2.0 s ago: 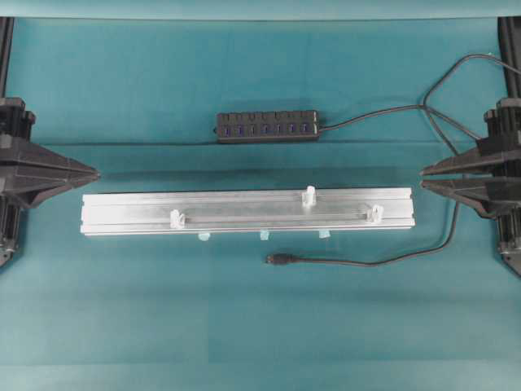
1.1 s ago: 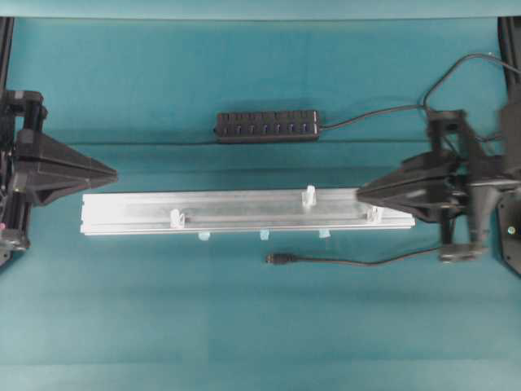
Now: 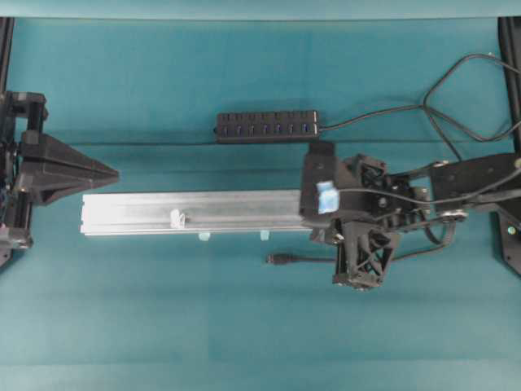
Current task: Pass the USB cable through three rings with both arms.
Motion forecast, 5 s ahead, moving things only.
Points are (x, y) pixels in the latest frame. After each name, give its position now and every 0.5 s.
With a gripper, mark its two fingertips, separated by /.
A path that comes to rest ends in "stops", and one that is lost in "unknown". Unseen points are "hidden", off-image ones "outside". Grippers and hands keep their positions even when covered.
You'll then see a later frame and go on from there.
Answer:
robot's right gripper: (312, 237)/(312, 237) (317, 243)/(317, 243) (302, 254)/(301, 241) (287, 284)/(285, 230) (287, 286)/(288, 235) (298, 286)/(298, 236) (301, 286)/(302, 239) (301, 284)/(301, 239) (302, 282)/(302, 241) (301, 265)/(301, 255) (300, 266)/(300, 263)

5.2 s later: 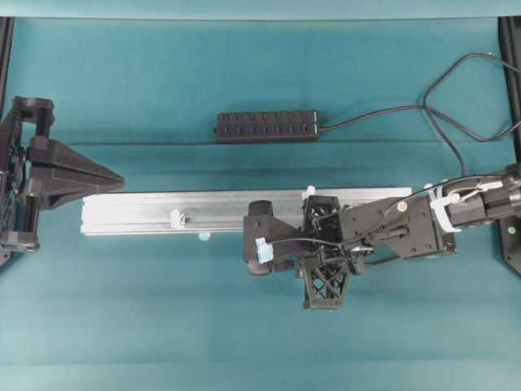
black USB cable: (440, 195) (440, 195) (441, 192) (444, 184) (460, 169) (472, 161) (483, 158) (488, 157) stops
robot's left gripper: (121, 178)/(120, 180) (121, 178)/(120, 180) (120, 178)/(120, 180) (120, 178)/(120, 179) (120, 177)/(120, 179) (119, 177)/(119, 178) (119, 176)/(119, 178) (120, 177)/(120, 178) (122, 177)/(122, 178) (124, 175)/(124, 176) (132, 176)/(132, 177)
robot's right gripper: (300, 266)/(300, 263) (302, 265)/(302, 263) (305, 257)/(305, 255) (305, 243)/(304, 241) (339, 202)/(338, 199) (374, 199)/(374, 196) (417, 195)/(416, 193) (443, 203)/(442, 201) (431, 212)/(431, 210) (425, 218)/(425, 215) (408, 214)/(408, 212)

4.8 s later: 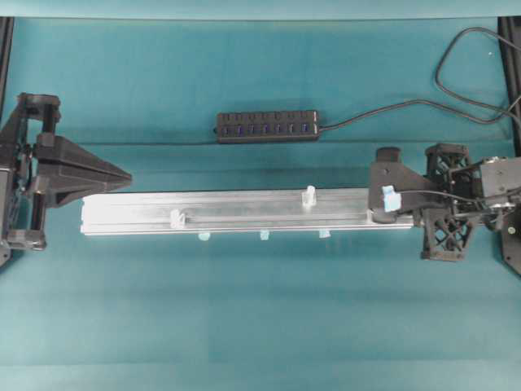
robot's left gripper: (128, 175)/(127, 177) (133, 170)/(133, 171) (185, 170)/(185, 172) (233, 173)/(233, 174) (277, 176)/(277, 178) (282, 182)/(284, 206) (327, 180)/(335, 229) (346, 189)/(354, 236) (350, 192)/(358, 238) (359, 192)/(367, 237) (359, 193)/(366, 233)
robot's right gripper: (416, 216)/(416, 213) (396, 215)/(396, 213) (395, 217)/(395, 215) (391, 219)/(391, 217) (386, 219)/(386, 217) (384, 219)/(385, 217) (382, 219)/(382, 217) stops

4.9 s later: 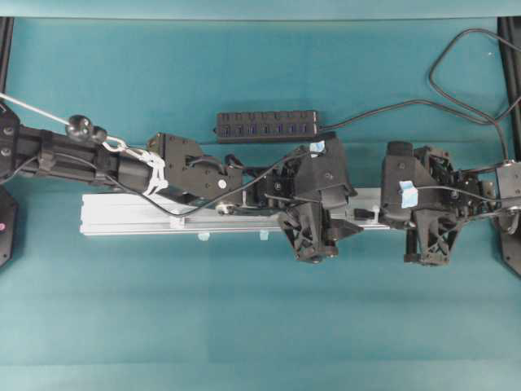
black USB cable: (481, 155) (481, 155) (481, 155) (481, 155) (481, 155) (480, 156) (476, 157) (472, 157) (471, 157) stops
robot's left gripper: (359, 191)/(367, 234) (361, 202)/(365, 228) (359, 210)/(361, 222) (366, 208)/(367, 221) (367, 210)/(368, 222) (366, 210)/(367, 222) (353, 209)/(354, 222) (349, 207)/(349, 220) (348, 207)/(348, 220) (344, 206)/(344, 219) (338, 206)/(338, 219)
robot's right gripper: (380, 219)/(380, 217) (380, 219)/(380, 217) (380, 219)/(380, 217) (380, 220)/(380, 217) (381, 222)/(381, 216) (380, 239)/(384, 193) (387, 232)/(392, 185) (366, 229)/(370, 188) (357, 217)/(358, 204) (353, 213)/(353, 210) (348, 213)/(348, 210)

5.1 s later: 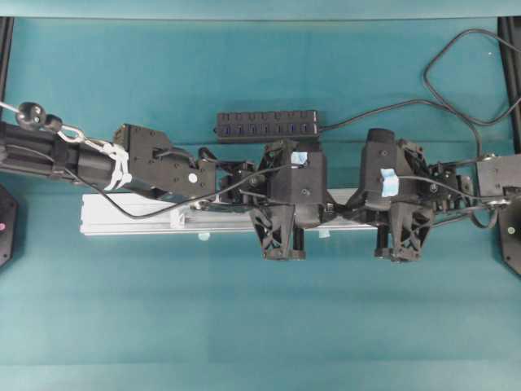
black USB cable: (466, 158) (467, 159) (464, 160) (462, 159) (461, 158) (459, 157) (457, 157) stops
robot's left gripper: (339, 205)/(339, 218) (321, 184)/(322, 238) (273, 183)/(275, 237) (266, 182)/(268, 236) (263, 182)/(265, 235) (261, 177)/(264, 230) (261, 176)/(264, 229) (262, 177)/(266, 229) (286, 169)/(292, 218) (297, 181)/(303, 228) (296, 175)/(303, 221)
robot's right gripper: (349, 212)/(349, 209) (350, 209)/(351, 206) (343, 204)/(343, 202) (338, 195)/(338, 192) (332, 195)/(332, 192) (330, 199)/(331, 197) (319, 200)/(319, 198) (316, 200)/(316, 197) stops

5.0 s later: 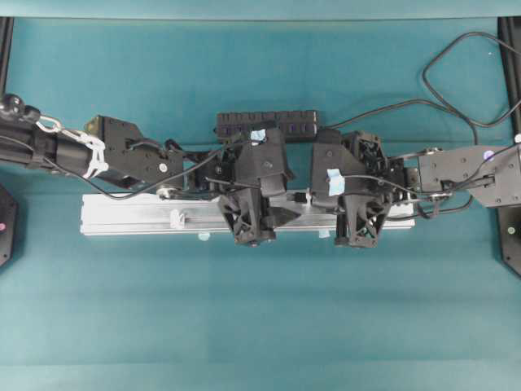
black USB cable: (453, 156) (453, 156) (453, 156) (453, 156) (450, 156) (442, 157) (436, 157) (434, 157) (434, 157) (432, 158) (429, 159)
robot's left gripper: (296, 174)/(303, 221) (299, 179)/(304, 218) (302, 193)/(302, 206) (303, 194)/(303, 207) (298, 195)/(299, 208) (277, 194)/(278, 207) (268, 191)/(268, 204) (269, 188)/(269, 202) (269, 191)/(270, 204) (269, 190)/(270, 204) (259, 190)/(259, 204)
robot's right gripper: (313, 201)/(313, 198) (312, 201)/(312, 199) (312, 202)/(312, 199) (314, 203)/(314, 200) (320, 226)/(322, 184) (317, 223)/(319, 180) (293, 216)/(296, 173) (284, 213)/(287, 171) (278, 197)/(279, 190) (276, 198)/(276, 195) (268, 198)/(268, 195)

